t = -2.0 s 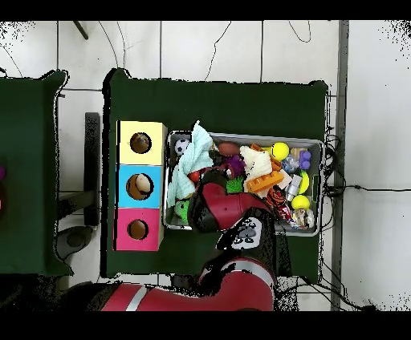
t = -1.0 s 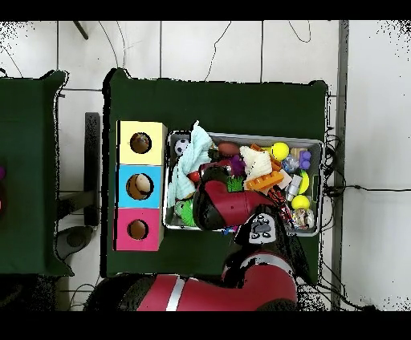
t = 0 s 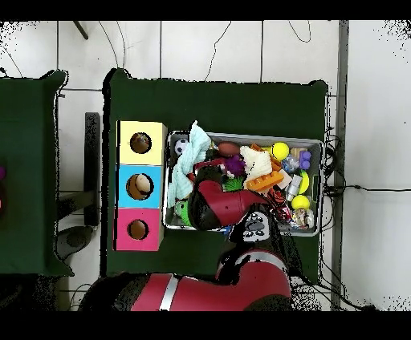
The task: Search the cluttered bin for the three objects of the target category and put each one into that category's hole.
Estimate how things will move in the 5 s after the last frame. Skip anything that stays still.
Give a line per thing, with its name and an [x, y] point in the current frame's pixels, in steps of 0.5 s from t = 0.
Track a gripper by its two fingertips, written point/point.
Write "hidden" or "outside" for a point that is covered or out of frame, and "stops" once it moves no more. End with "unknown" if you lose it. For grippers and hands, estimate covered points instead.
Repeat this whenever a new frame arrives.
gripper: [213, 150]/[213, 150] [209, 148]/[209, 148] [205, 146]/[205, 146] [206, 143]/[206, 143] [201, 144]/[212, 140] [201, 142]/[211, 137] [205, 142]/[215, 138] [210, 142]/[220, 138] [212, 142]/[220, 138] [218, 141]/[218, 141] [218, 141]/[218, 141]

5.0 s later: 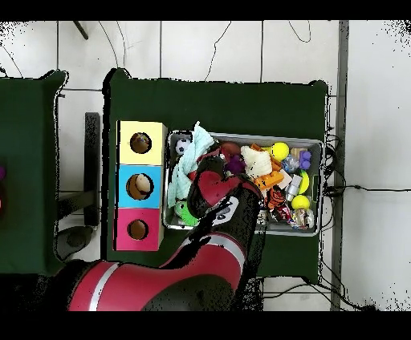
polka-dot cloth: [213, 146] [215, 148] [217, 149] [218, 153] [218, 165] [217, 174] [209, 181] [194, 184] [175, 187] [156, 191] [138, 202]
gripper: [218, 141]/[218, 141] [222, 145]/[222, 145] [225, 154]/[225, 154] [224, 163]/[224, 163] [224, 174]/[224, 174] [225, 183]/[225, 183] [220, 189]/[220, 189] [206, 190]/[206, 190] [183, 191]/[183, 191] [166, 195]/[166, 195] [147, 207]/[147, 207]

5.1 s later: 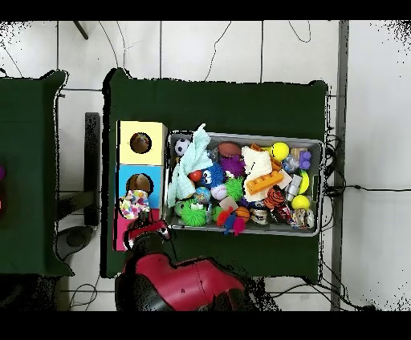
polka-dot cloth: [135, 204] [139, 208] [146, 201] [149, 196] [150, 188] [150, 177] [153, 167] [144, 173] [143, 177] [145, 173] [145, 165]
gripper: [147, 209]/[147, 209] [153, 216]/[153, 216] [160, 209]/[160, 209] [161, 202]/[161, 202] [159, 196]/[159, 196] [158, 186]/[158, 186] [162, 176]/[162, 176] [156, 180]/[156, 180] [159, 184]/[159, 184] [163, 178]/[163, 178] [164, 164]/[164, 164]

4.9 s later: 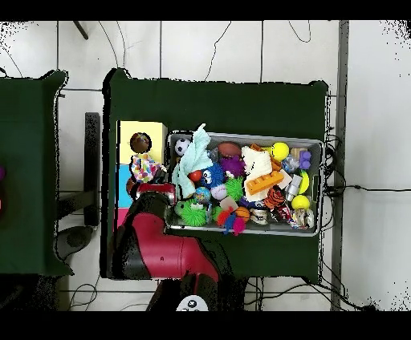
polka-dot cloth: [146, 167] [144, 158] [144, 151] [146, 143] [148, 137] [151, 136] [147, 140] [141, 143] stops
gripper: [165, 170]/[165, 170] [162, 159]/[162, 159] [160, 152]/[160, 152] [162, 145]/[162, 145] [165, 137]/[165, 137] [167, 138]/[167, 138] [165, 142]/[165, 142] [155, 146]/[155, 146] [154, 145]/[154, 145] stops

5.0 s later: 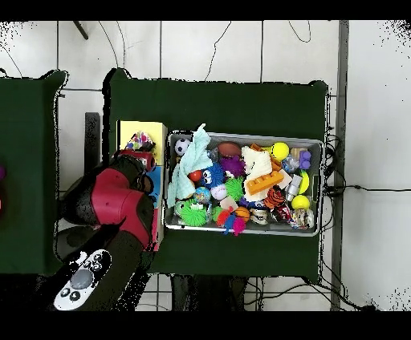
gripper: [153, 141]/[153, 141] [154, 141]/[154, 141] [154, 141]/[154, 141] [153, 140]/[153, 140] [154, 140]/[154, 140] [155, 142]/[164, 139] [157, 143]/[166, 140] [159, 143]/[170, 141] [161, 140]/[174, 140] [155, 142]/[168, 142] [153, 143]/[166, 142]

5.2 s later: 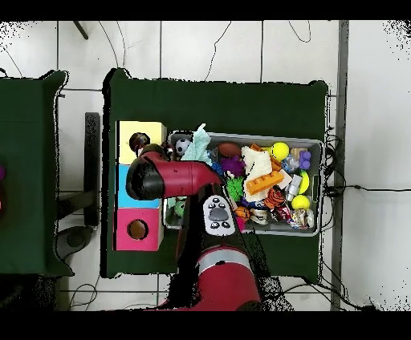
gripper: [153, 143]/[166, 142] [152, 144]/[165, 144] [149, 147]/[163, 146] [143, 147]/[156, 146] [142, 149]/[155, 147] [146, 155]/[159, 152] [133, 158]/[146, 155] [129, 158]/[143, 155] [144, 162]/[157, 159] [167, 165]/[180, 163] [213, 167]/[227, 166]

